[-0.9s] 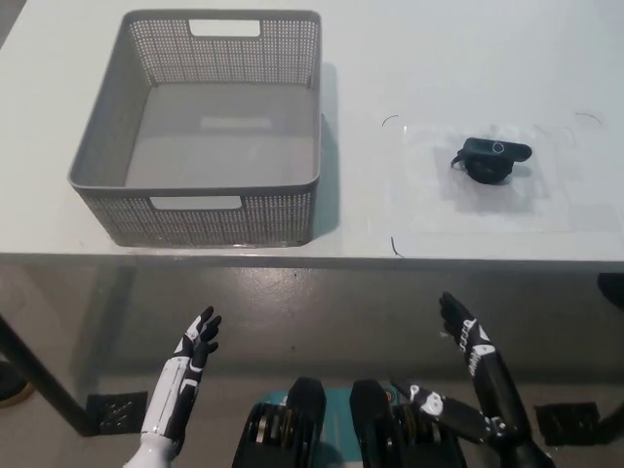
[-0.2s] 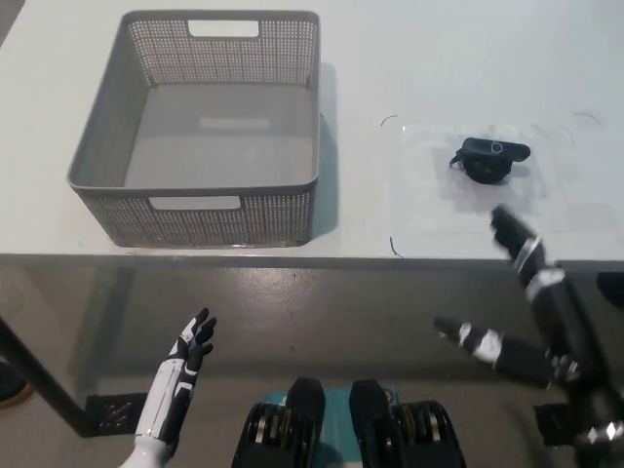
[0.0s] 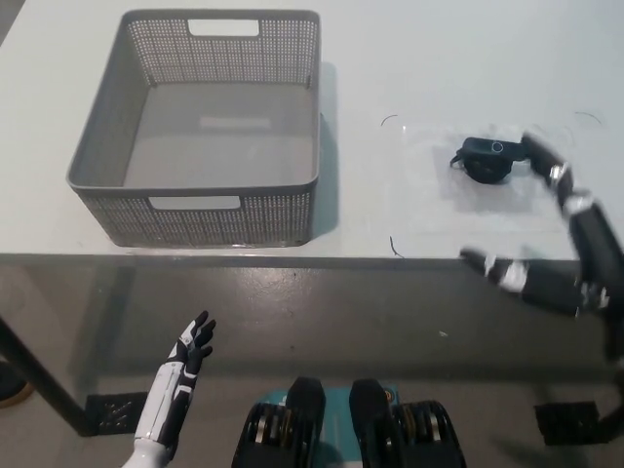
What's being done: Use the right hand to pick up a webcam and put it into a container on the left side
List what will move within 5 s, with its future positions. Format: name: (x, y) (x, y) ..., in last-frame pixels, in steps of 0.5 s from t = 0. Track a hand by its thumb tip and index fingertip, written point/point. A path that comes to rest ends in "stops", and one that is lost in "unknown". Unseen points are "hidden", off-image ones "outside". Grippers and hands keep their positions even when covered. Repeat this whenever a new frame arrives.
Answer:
black webcam: (491, 159) (491, 159) (491, 159) (491, 159) (491, 159) (491, 159) (491, 159) (497, 156) (513, 152) (520, 90) hidden
left robot hand: (198, 351)/(206, 312) (193, 379)/(201, 341) (193, 380)/(202, 340) (190, 375)/(198, 335) (192, 371)/(199, 330) (193, 361)/(199, 320) (190, 359)/(197, 318) (191, 352)/(197, 311) (190, 345)/(197, 302) stops
right robot hand: (462, 254)/(527, 136) (473, 84)/(529, 0) (459, 64)/(499, 0) (449, 110)/(482, 46) (449, 130)/(480, 69) (445, 151)/(475, 95) (445, 182)/(473, 129) (475, 170)/(483, 128) (488, 154)/(490, 130) (493, 92)/(498, 61) outside

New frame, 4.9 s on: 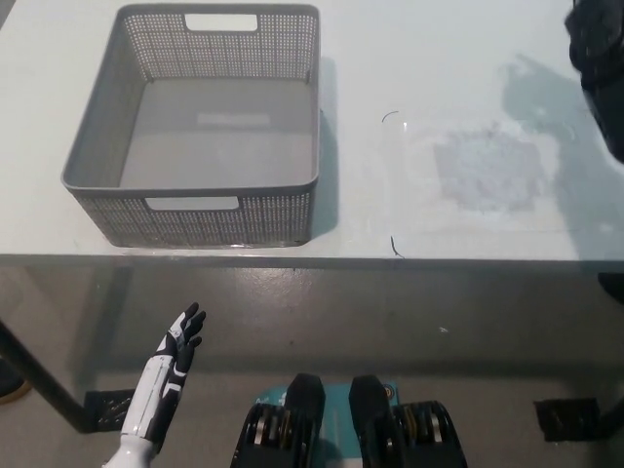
black webcam: hidden hidden hidden (208, 57) (237, 122) (216, 177) (210, 187) stops
left robot hand: (190, 346)/(196, 304) (195, 350)/(200, 309) (208, 355)/(213, 315) (214, 350)/(218, 307) (218, 346)/(223, 301) (222, 347)/(227, 301) (225, 347)/(231, 303) (226, 348)/(231, 305) (224, 346)/(229, 305) (215, 332)/(220, 291) (208, 324)/(213, 286)
right robot hand: outside outside (170, 0)/(172, 0) (185, 70)/(178, 24) (217, 130)/(216, 99) (212, 140)/(230, 64) outside outside (440, 182)/(518, 74) (448, 342)/(507, 262) (431, 375)/(481, 302)

